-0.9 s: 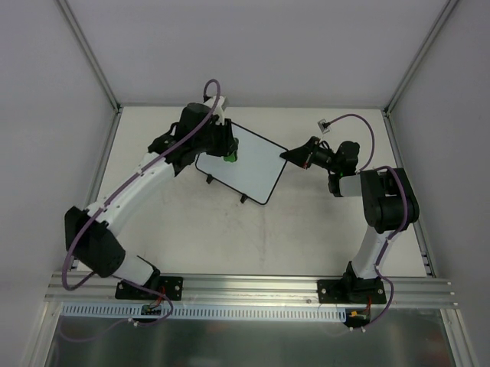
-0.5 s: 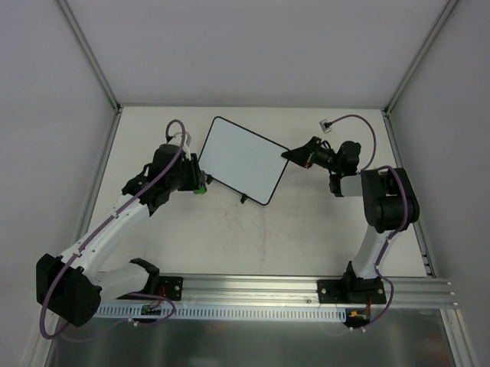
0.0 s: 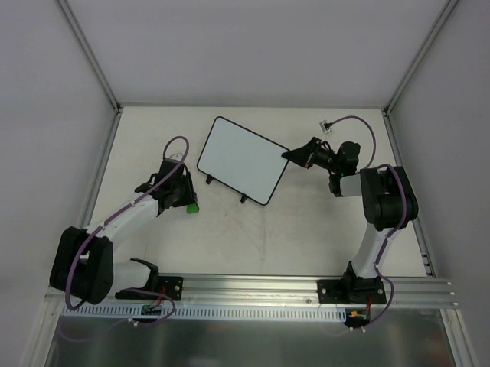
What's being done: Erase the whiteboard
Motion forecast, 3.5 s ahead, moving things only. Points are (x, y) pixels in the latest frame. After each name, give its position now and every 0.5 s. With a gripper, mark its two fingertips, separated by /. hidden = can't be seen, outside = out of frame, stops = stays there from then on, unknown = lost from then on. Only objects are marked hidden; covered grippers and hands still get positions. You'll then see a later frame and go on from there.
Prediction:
left gripper: (191, 206)/(195, 195) (200, 196)/(198, 172) (205, 187)/(198, 157) (205, 187)/(198, 157) (204, 184)/(196, 153) (200, 184)/(187, 153) (196, 196)/(180, 166) (192, 212)/(175, 182)
right gripper: (281, 154)/(283, 157) (281, 154)/(283, 157) (281, 154)/(283, 157) (283, 151)/(285, 153) (292, 144)/(295, 147) (308, 135)/(319, 149) (310, 168)/(324, 189) (306, 203)/(318, 224)

